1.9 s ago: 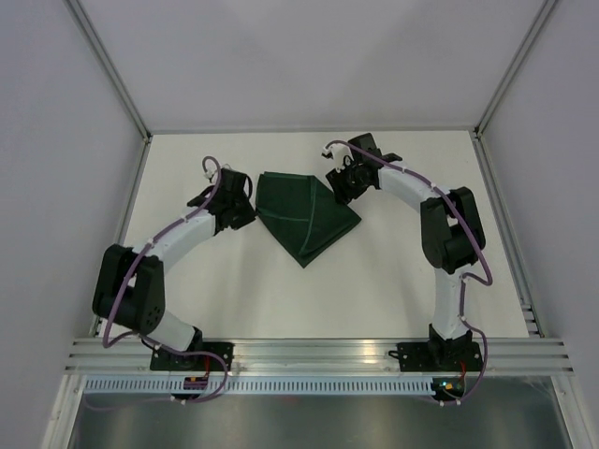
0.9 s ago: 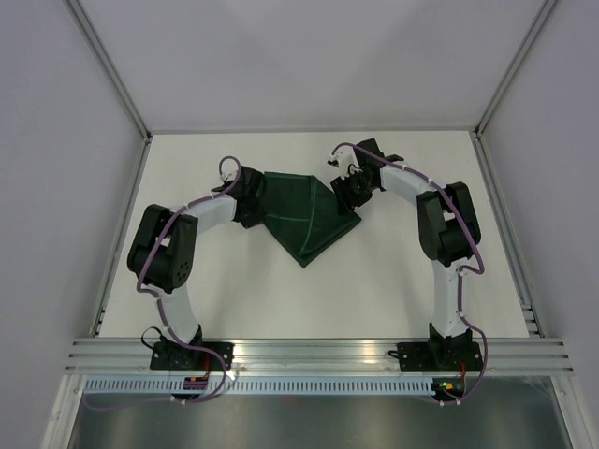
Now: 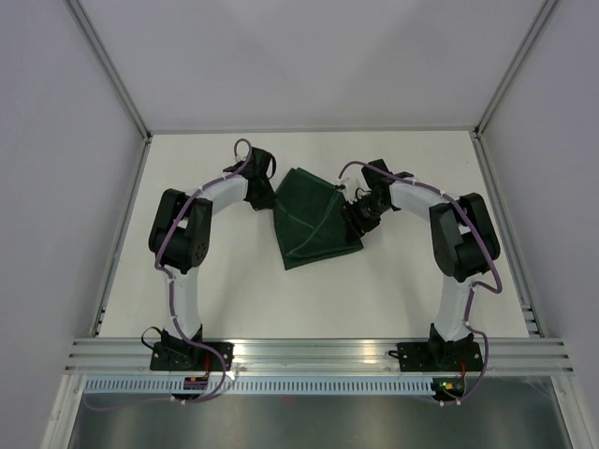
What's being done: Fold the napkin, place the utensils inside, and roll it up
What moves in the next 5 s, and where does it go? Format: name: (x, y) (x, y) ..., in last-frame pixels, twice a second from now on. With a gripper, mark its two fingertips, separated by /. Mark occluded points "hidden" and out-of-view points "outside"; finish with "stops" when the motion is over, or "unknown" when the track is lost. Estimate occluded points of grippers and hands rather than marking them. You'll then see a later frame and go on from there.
dark green napkin: (314, 222) (315, 226) (315, 227) (315, 227) (315, 227) (315, 227) (315, 227) (315, 227) (316, 227) (320, 228) (328, 228)
robot's left gripper: (272, 207)/(272, 207) (279, 200)/(279, 200) (279, 198)/(284, 196) (263, 141)/(275, 136) (239, 167)/(257, 164) (235, 170)/(254, 168) (237, 185)/(256, 183) (240, 191)/(258, 190) (254, 196)/(268, 199) (265, 215)/(276, 221) (293, 234)/(303, 247)
robot's right gripper: (348, 241)/(356, 235) (347, 257)/(355, 252) (345, 259)/(356, 254) (352, 223)/(364, 208) (324, 262)/(328, 241) (318, 272)/(320, 252) (318, 269)/(320, 256) (317, 263)/(318, 260) (319, 263)/(319, 260) (323, 264)/(323, 261) (326, 265)/(326, 263)

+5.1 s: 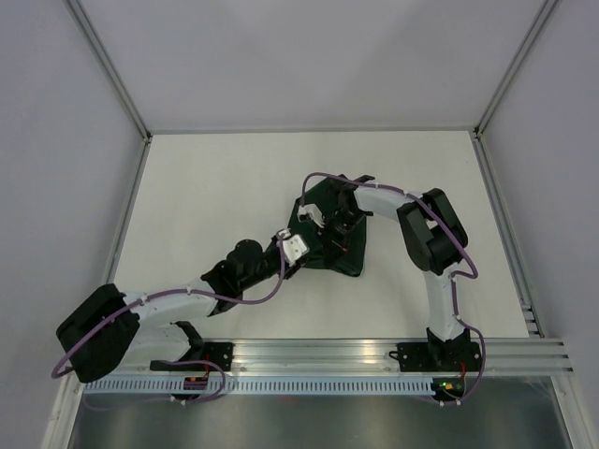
dark green napkin: (329, 228) (335, 229) (340, 230) (344, 230) (347, 228) (347, 232) (347, 235) (341, 233) (340, 237) stops
robot's left gripper: (301, 240)/(310, 254) (325, 255)/(330, 273) (324, 257)/(326, 276) (333, 253)/(334, 268) (340, 264)/(339, 266) (342, 267)/(342, 268) (346, 269)/(346, 270) (343, 270)/(343, 271) (341, 276)/(342, 276) stops
robot's right gripper: (327, 265)/(328, 263) (333, 267)/(334, 266) (337, 268)/(338, 267) (340, 269)/(341, 267) (344, 267)/(344, 266) (347, 262)/(349, 256) (363, 231)/(368, 225) (385, 241)/(392, 228) (361, 271)/(363, 249) (347, 286)/(346, 264) (344, 278)/(344, 269)

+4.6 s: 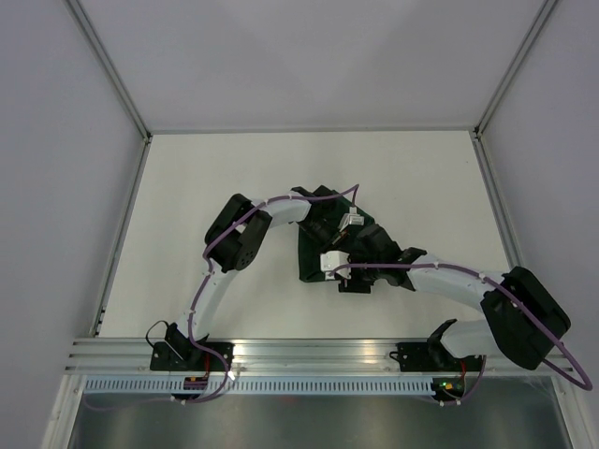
dark green napkin: (339, 239) (338, 239) (338, 239) (339, 240) (340, 240) (343, 238) (343, 238) (345, 237) (347, 237) (350, 240) (351, 243)
robot's left gripper: (341, 277)/(342, 277) (341, 277)/(342, 278) (340, 269)/(342, 271) (329, 237)/(332, 239) (316, 223)/(321, 228) (338, 250)/(343, 264) (340, 260)/(342, 276) (345, 266)/(346, 274) (350, 271)/(350, 273) stops
robot's right gripper: (346, 285)/(345, 264) (344, 277)/(344, 272) (345, 277)/(345, 274) (346, 275)/(346, 274) (347, 274)/(347, 273) (348, 273)/(348, 272) (349, 272)/(349, 272) (350, 271)/(350, 271) (353, 272)/(354, 271) (353, 250)/(355, 244) (374, 230)/(378, 221)

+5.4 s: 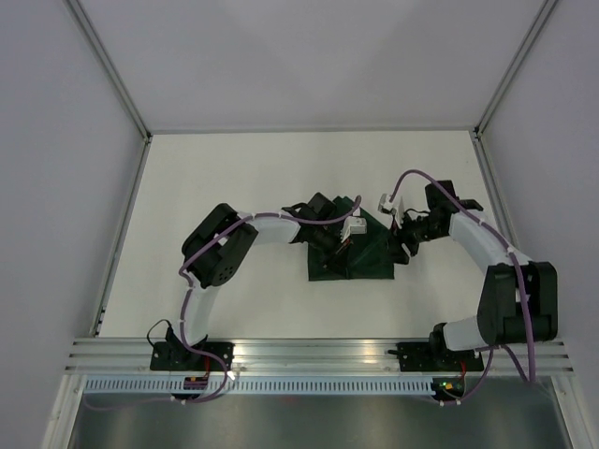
dark green napkin: (350, 243) (350, 247) (349, 248) (351, 247) (358, 245) (362, 247) (365, 250) stops
robot's left gripper: (350, 276)/(350, 277) (351, 280)/(351, 281) (350, 280)/(351, 283) (338, 265)/(341, 270) (323, 235)/(328, 240) (342, 255)/(347, 267) (355, 260)/(358, 277) (360, 271)/(361, 280) (361, 274)/(361, 277) (361, 274)/(361, 276) (365, 276)/(365, 278)
robot's right gripper: (380, 260)/(384, 245) (357, 285)/(358, 263) (353, 282)/(354, 277) (352, 281)/(353, 277) (358, 275)/(358, 273) (362, 278)/(362, 277) (365, 280)/(365, 279) (365, 279)/(365, 278) (365, 277)/(365, 275) (372, 254)/(376, 241) (381, 250)/(391, 236)

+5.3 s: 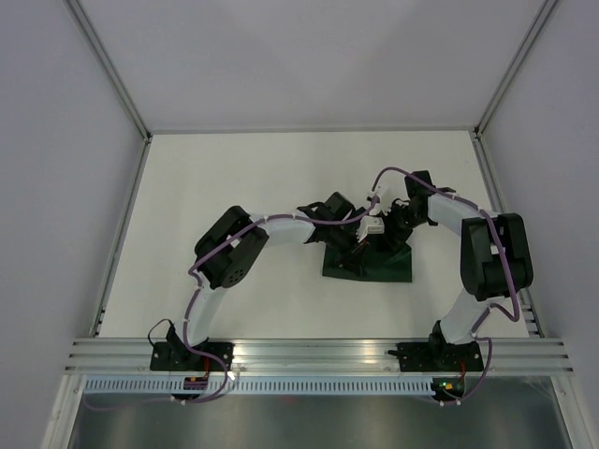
robot's left gripper: (363, 275)/(363, 276) (362, 279)/(362, 281) (362, 284)/(362, 285) (363, 284)/(364, 285) (362, 284)/(363, 284) (361, 284)/(362, 284) (360, 283)/(363, 284) (347, 263)/(352, 265) (328, 233)/(332, 234) (343, 254)/(348, 263) (359, 268)/(362, 286)
robot's right gripper: (379, 248)/(389, 235) (372, 222)/(385, 211) (383, 196)/(396, 189) (395, 227)/(405, 209) (374, 289)/(375, 266) (367, 289)/(367, 269) (366, 285)/(366, 279) (363, 284)/(363, 278) (367, 276)/(366, 272) stops

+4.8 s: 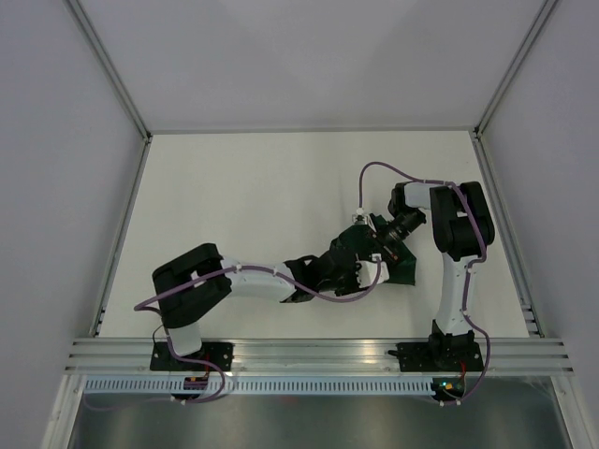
dark green napkin: (373, 254) (373, 254) (377, 251) (378, 252) (374, 256) (368, 261) (363, 266) (362, 267) (359, 263) stops
robot's left gripper: (357, 269)/(360, 282) (363, 265)/(365, 278) (369, 273)/(369, 273) (372, 275)/(372, 275) (372, 273)/(372, 273) (365, 279)/(365, 279) (361, 283)/(361, 283) (360, 283)/(360, 284) (354, 280)/(356, 282) (340, 264)/(346, 269) (315, 239)/(323, 245)
robot's right gripper: (370, 276)/(370, 274) (370, 276)/(370, 275) (373, 273)/(374, 268) (383, 232)/(390, 223) (411, 220)/(422, 207) (381, 281)/(386, 257) (367, 292)/(367, 269) (366, 284)/(366, 278) (362, 283)/(362, 277) (360, 282)/(360, 277) (360, 278)/(360, 275)

